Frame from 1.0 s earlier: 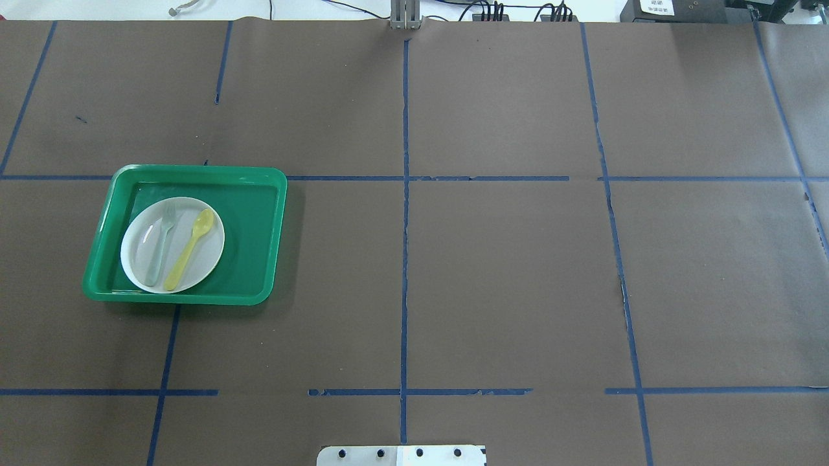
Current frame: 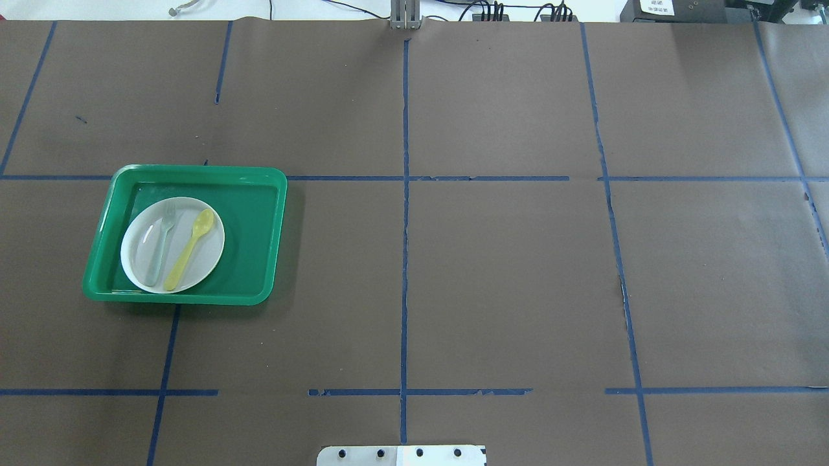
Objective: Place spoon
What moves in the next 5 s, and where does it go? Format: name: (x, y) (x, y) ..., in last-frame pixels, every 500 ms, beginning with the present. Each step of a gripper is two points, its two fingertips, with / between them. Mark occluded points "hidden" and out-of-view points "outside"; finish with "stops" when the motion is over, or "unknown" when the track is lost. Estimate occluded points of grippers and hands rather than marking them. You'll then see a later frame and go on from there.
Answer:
yellow plastic spoon: (189, 249) (189, 249) (189, 249) (189, 249) (189, 249) (189, 249) (189, 249) (189, 249) (189, 247) (189, 245) (207, 243)
robot's left gripper: outside outside (3, 155)/(47, 168) (120, 187)/(161, 204) (163, 213)/(198, 231) (170, 222)/(201, 240) (171, 227)/(198, 243) (180, 234)/(192, 241) (182, 236)/(190, 240) (185, 235)/(191, 237) (201, 232)/(208, 234)

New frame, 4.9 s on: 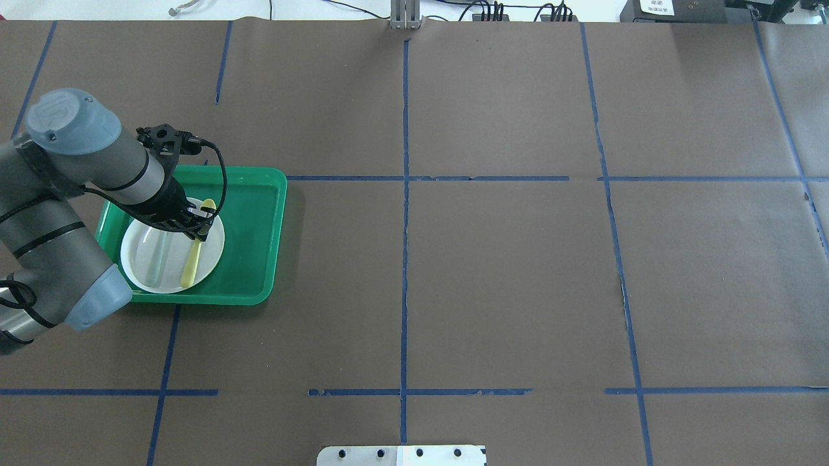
yellow plastic spoon: (198, 242) (228, 245) (244, 247) stops
robot's left gripper: (191, 234)/(198, 236) (226, 234)/(233, 235) (236, 242)/(243, 243) (236, 242)/(247, 244) (209, 205)/(243, 209) (79, 133)/(118, 140) outside outside outside outside outside

